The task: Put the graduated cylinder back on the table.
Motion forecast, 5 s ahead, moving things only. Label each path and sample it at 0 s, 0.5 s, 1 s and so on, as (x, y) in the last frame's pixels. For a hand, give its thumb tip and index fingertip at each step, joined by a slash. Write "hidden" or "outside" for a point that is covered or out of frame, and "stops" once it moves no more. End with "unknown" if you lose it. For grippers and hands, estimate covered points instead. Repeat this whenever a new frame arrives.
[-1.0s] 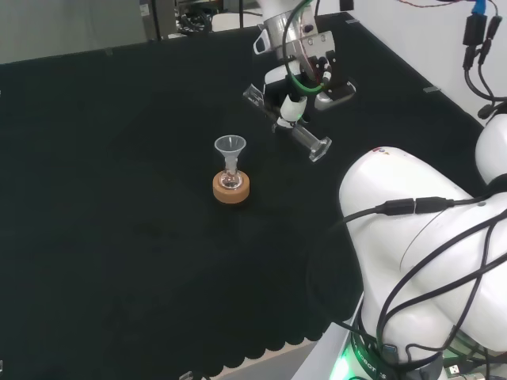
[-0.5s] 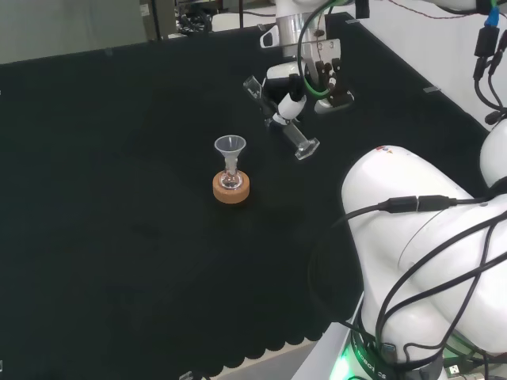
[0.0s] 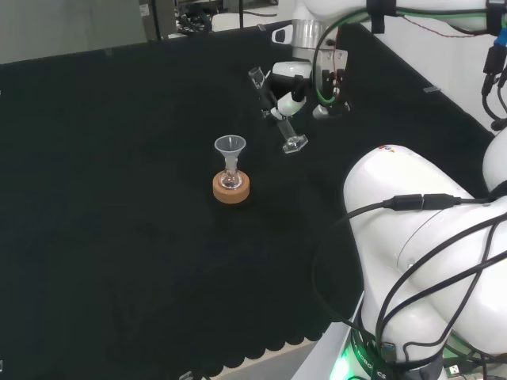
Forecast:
robot hand: (265, 116)/(262, 97) (266, 112)/(265, 95) (265, 112)/(264, 96) (264, 112)/(264, 98) (262, 114)/(263, 99) (263, 115)/(264, 100) (263, 114)/(261, 101) (263, 111)/(258, 100) (262, 108)/(257, 93) (261, 104)/(258, 78) (266, 96)/(264, 63)

